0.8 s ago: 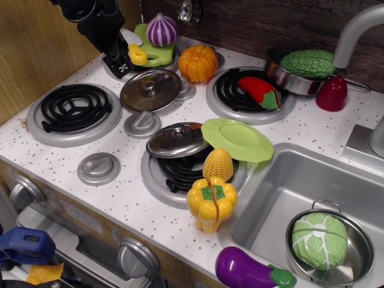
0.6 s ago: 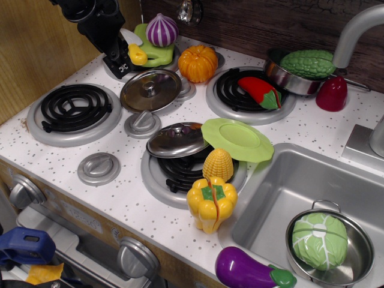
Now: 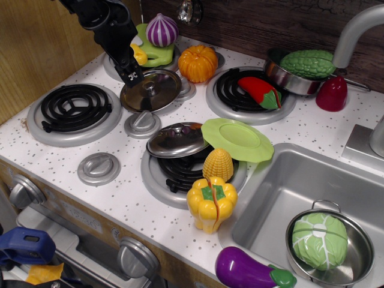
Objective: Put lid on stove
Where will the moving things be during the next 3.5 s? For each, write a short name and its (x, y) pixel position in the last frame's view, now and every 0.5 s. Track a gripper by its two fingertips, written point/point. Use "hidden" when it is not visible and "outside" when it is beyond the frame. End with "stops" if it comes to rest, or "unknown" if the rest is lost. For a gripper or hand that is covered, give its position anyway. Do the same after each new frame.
round metal lid: (151, 91) (151, 91) (151, 91) (151, 91) (150, 91) (145, 87) (120, 79) (101, 73)
black robot gripper: (136, 85)/(127, 79) (145, 90)/(136, 82) (152, 94)/(142, 87) (156, 97)/(146, 90) (156, 94)/(149, 89) (152, 89)/(146, 85) (128, 80)/(122, 76) (109, 73)/(103, 68)

